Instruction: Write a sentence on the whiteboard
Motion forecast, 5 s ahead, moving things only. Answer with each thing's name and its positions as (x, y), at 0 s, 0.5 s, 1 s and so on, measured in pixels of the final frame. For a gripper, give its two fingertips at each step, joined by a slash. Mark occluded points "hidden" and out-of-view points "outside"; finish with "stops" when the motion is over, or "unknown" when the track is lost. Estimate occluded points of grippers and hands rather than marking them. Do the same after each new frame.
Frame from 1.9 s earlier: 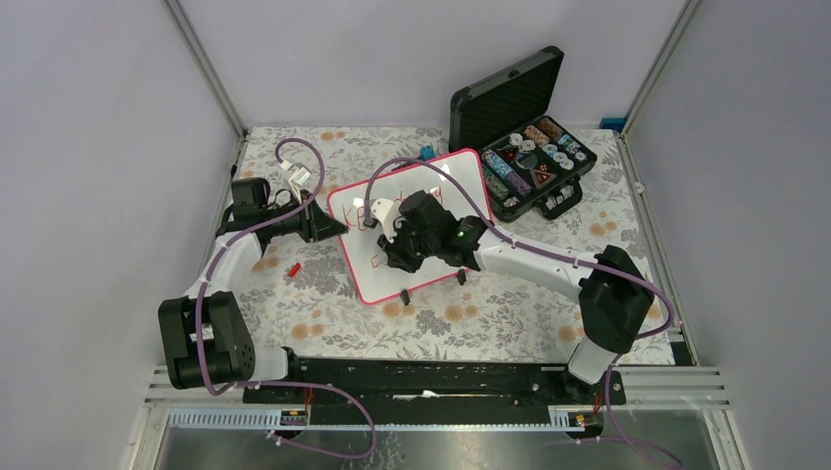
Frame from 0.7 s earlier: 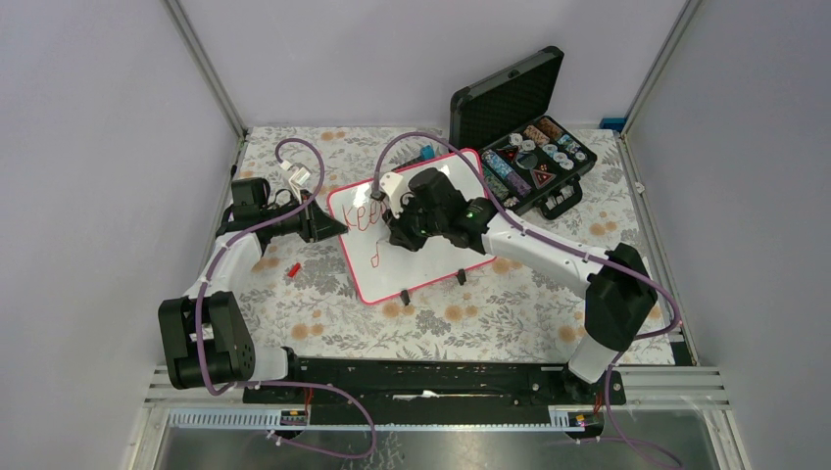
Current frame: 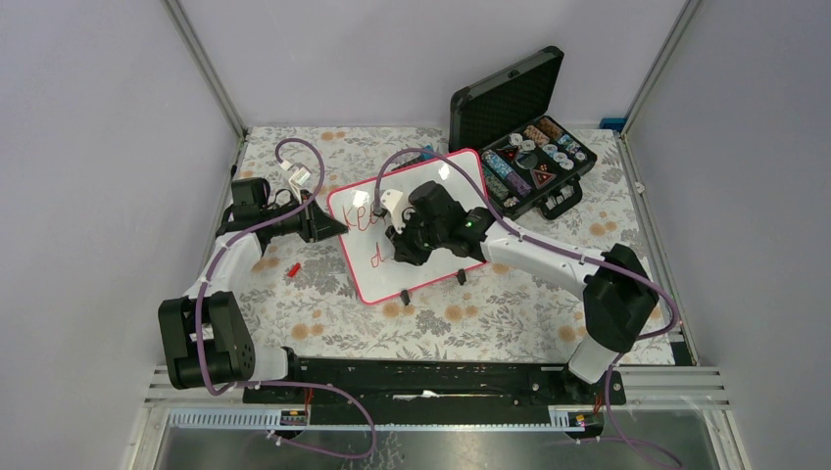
robot's right gripper: (397, 257)/(398, 254) (398, 252)/(400, 249) (397, 253)/(399, 250) (398, 250)/(400, 247) (399, 252)/(401, 249) (401, 259)/(403, 257) (403, 254)/(404, 251) (405, 247)/(407, 245) (407, 251)/(409, 248) stops

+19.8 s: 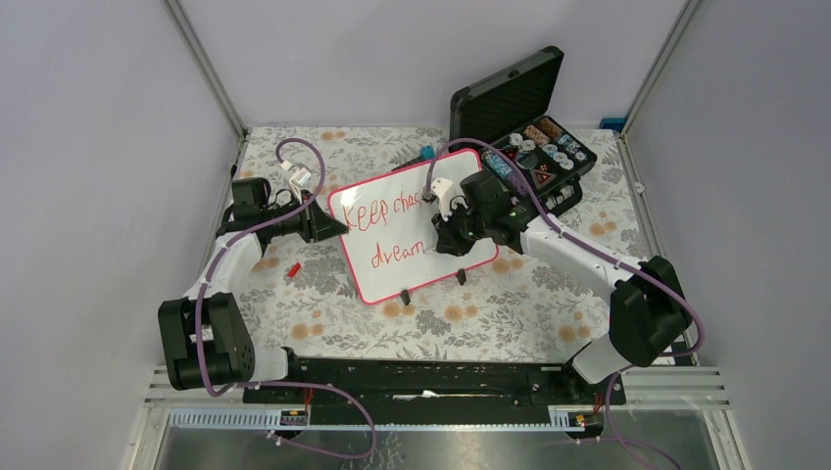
red marker pen: (439, 247) (441, 242) (444, 237) (443, 236) (441, 236) (441, 237) (446, 239) (450, 241) (443, 246) (441, 243) (457, 240)
robot's right gripper: (438, 248)/(440, 246) (438, 247)/(440, 244) (443, 238)/(445, 236) (444, 235)/(446, 233) (440, 236)/(442, 234) (440, 238)/(442, 236) (446, 240)/(448, 238) (451, 243)/(453, 241) (442, 249)/(444, 247) (440, 243)/(442, 240) (460, 242)/(462, 240)

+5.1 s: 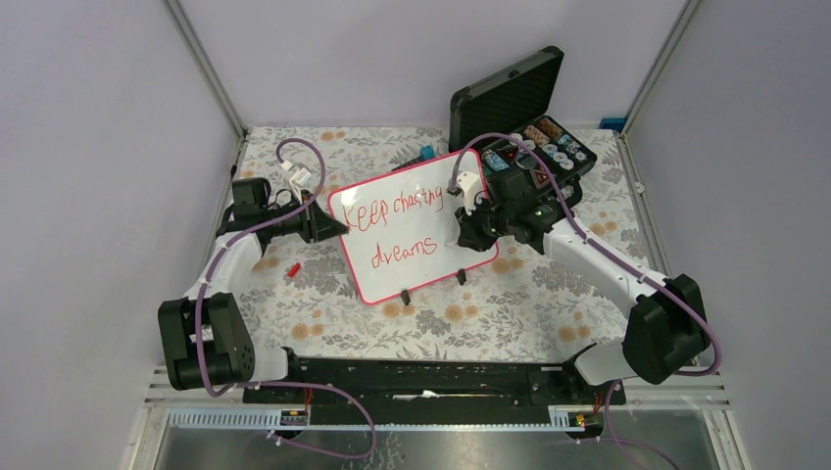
robot's left gripper: (347, 227)/(349, 228) (347, 227)/(349, 228) (347, 227)/(349, 228) (346, 226)/(349, 228) (310, 208)/(323, 216) (278, 251)/(292, 257) (283, 270)/(295, 277) (294, 270)/(304, 276) (288, 268)/(296, 273) (293, 271)/(295, 272) (279, 249)/(281, 251)

